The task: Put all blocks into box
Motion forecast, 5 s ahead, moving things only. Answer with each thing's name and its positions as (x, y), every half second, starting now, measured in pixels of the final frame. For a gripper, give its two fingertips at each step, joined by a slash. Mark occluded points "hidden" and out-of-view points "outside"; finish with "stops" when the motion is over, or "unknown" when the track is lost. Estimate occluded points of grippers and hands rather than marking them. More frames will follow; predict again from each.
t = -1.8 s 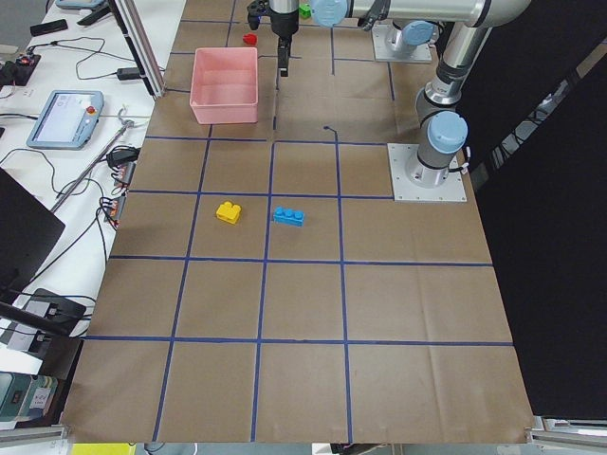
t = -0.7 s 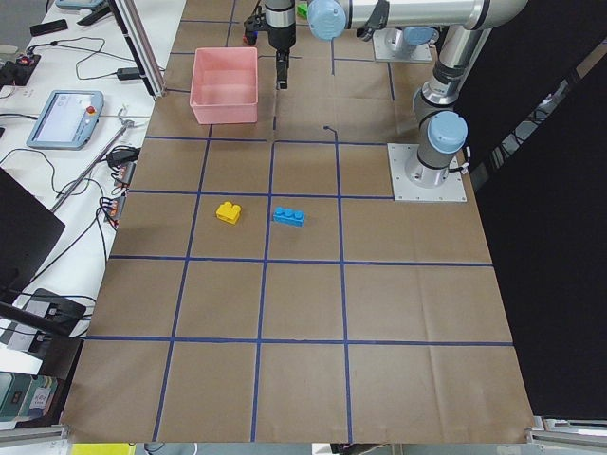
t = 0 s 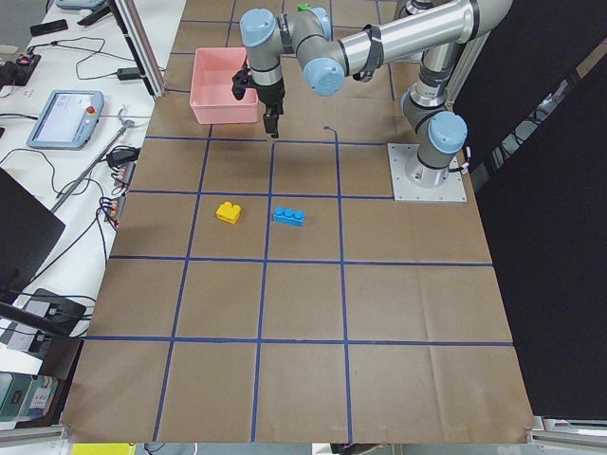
long blue block: (288, 216) (288, 216) (288, 216) (288, 216) (288, 216) (267, 191) (251, 154) (239, 112) (231, 89) (233, 99) hidden
robot's left gripper: (274, 145)/(279, 123) (265, 179)/(273, 156) (270, 207)/(280, 185) (280, 224)/(289, 202) (283, 219)/(287, 210) (264, 200)/(269, 193) (236, 139)/(242, 133) (222, 90)/(230, 87) (226, 83)/(234, 80) (219, 84)/(239, 76) (211, 115)/(228, 103)
robot's right gripper: outside outside outside outside outside (308, 9)/(298, 3) (312, 11)/(301, 6) (312, 13)/(304, 9) (308, 7)/(300, 3) outside outside

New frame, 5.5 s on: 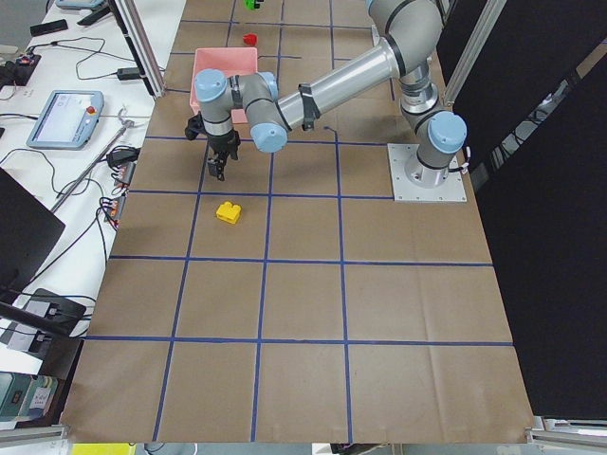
yellow block: (228, 212) (228, 212) (228, 212) (228, 212) (229, 212) (221, 157) (223, 114) (228, 89) hidden hidden hidden
green block: (252, 3) (241, 35) (230, 68) (224, 83) stops
small red block: (249, 39) (249, 39) (249, 39) (249, 39) (249, 39) (249, 39) hidden hidden hidden (245, 33) (239, 27)
robot's left gripper: (222, 177)/(235, 158) (227, 206)/(239, 186) (222, 221)/(235, 201) (226, 223)/(237, 206) (224, 212)/(232, 199) (217, 157)/(226, 146) (218, 102)/(230, 95) (223, 95)/(235, 89) (227, 86)/(246, 76) (249, 77)/(260, 63) (271, 69)/(276, 51)
robot's right gripper: (258, 8)/outside (237, 36)/(235, 25) (229, 61)/(229, 50) (231, 59)/(231, 46) (236, 34)/(235, 22) (238, 20)/(235, 8) (241, 29)/(239, 18) (248, 40)/(250, 29) (253, 44)/(254, 36) (249, 39)/(250, 35) (242, 27)/(242, 23)

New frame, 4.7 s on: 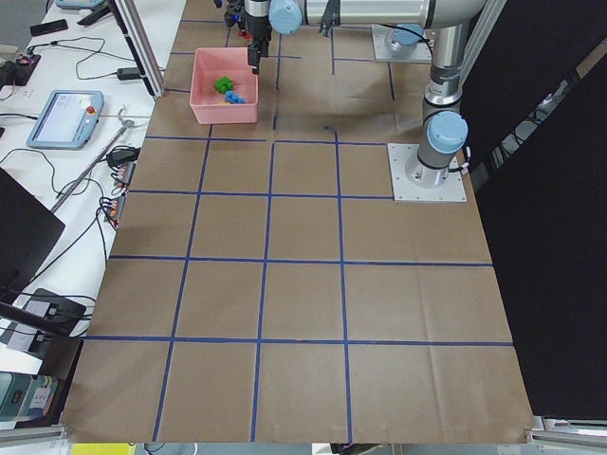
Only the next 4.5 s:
small red block: (245, 33) (237, 25) (231, 24) (230, 39) (228, 55) (230, 66) (233, 72) stops
robot's left gripper: (256, 75)/(265, 59) (277, 70)/(281, 51) (282, 71)/(284, 52) (285, 70)/(287, 51) stops
robot's right gripper: (247, 37)/(247, 33) (240, 22)/(240, 17) (232, 28)/(233, 23) (232, 55)/(233, 51) (231, 66)/(232, 55) (230, 59)/(229, 46) (232, 46)/(227, 32) (249, 11)/outside outside outside

